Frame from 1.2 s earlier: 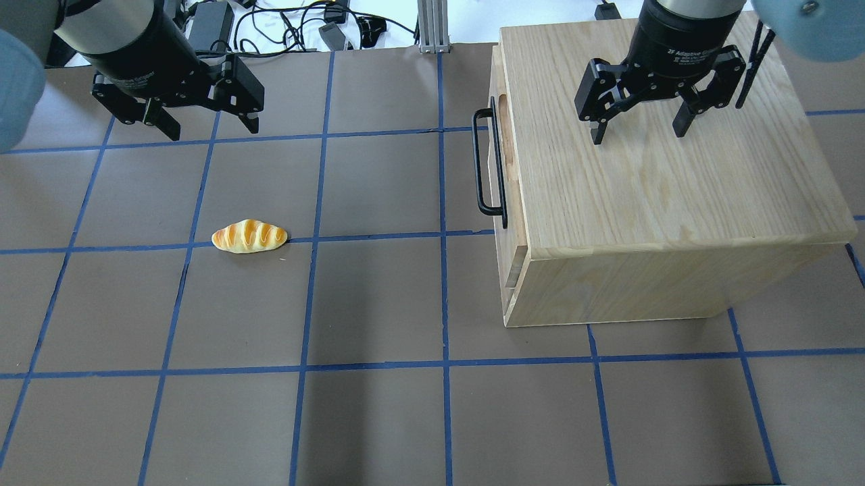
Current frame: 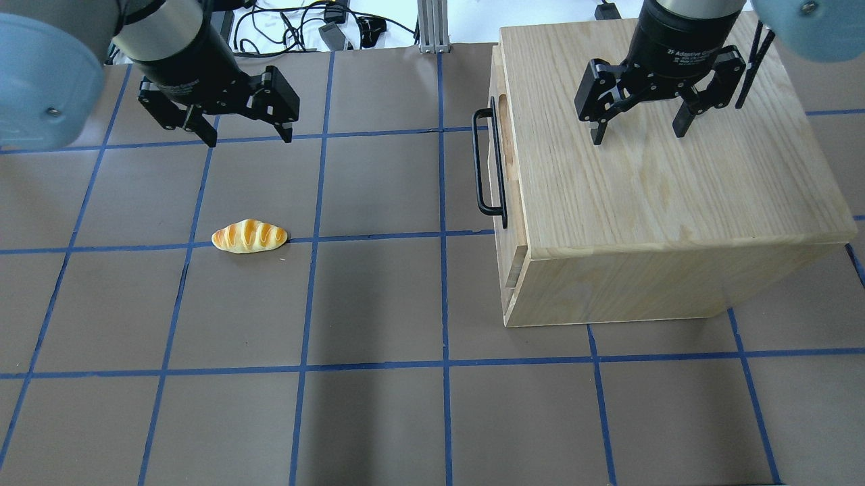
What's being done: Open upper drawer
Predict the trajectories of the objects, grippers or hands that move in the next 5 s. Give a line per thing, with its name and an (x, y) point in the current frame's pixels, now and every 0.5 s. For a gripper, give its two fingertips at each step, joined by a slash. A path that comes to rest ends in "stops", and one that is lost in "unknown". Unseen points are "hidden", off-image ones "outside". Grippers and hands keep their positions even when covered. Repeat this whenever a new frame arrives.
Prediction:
wooden upper drawer with black handle: (608, 169) (608, 169) (608, 169) (608, 169) (598, 169) (560, 171) (494, 173) (435, 174) (425, 177) (416, 179) (407, 181)
left gripper: (212, 146)/(288, 140) (300, 153)/(371, 144) (387, 159)/(454, 148) (419, 163)/(483, 150) (411, 166)/(473, 155) (375, 162)/(437, 153) (317, 158)/(379, 148) (265, 154)/(327, 143) (257, 156)/(318, 144) (248, 158)/(308, 145) (238, 159)/(299, 146)

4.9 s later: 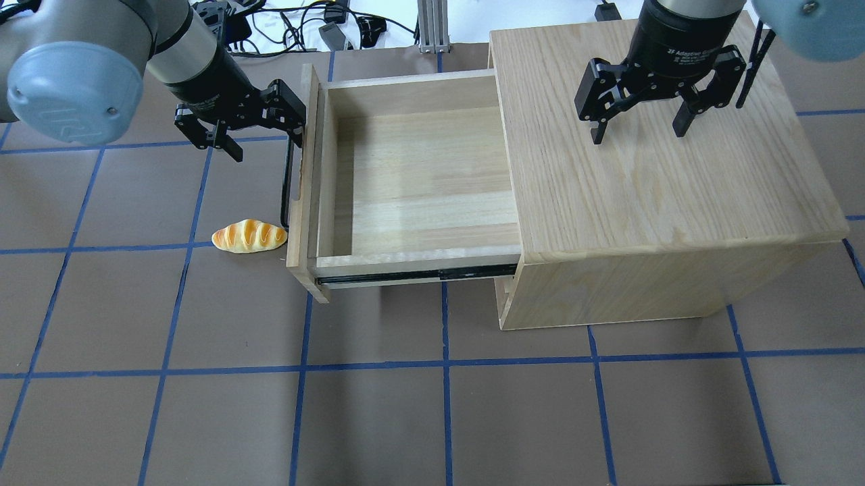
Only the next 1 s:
left gripper: (241, 159)/(300, 146) (192, 150)/(266, 141) (159, 152)/(242, 146)

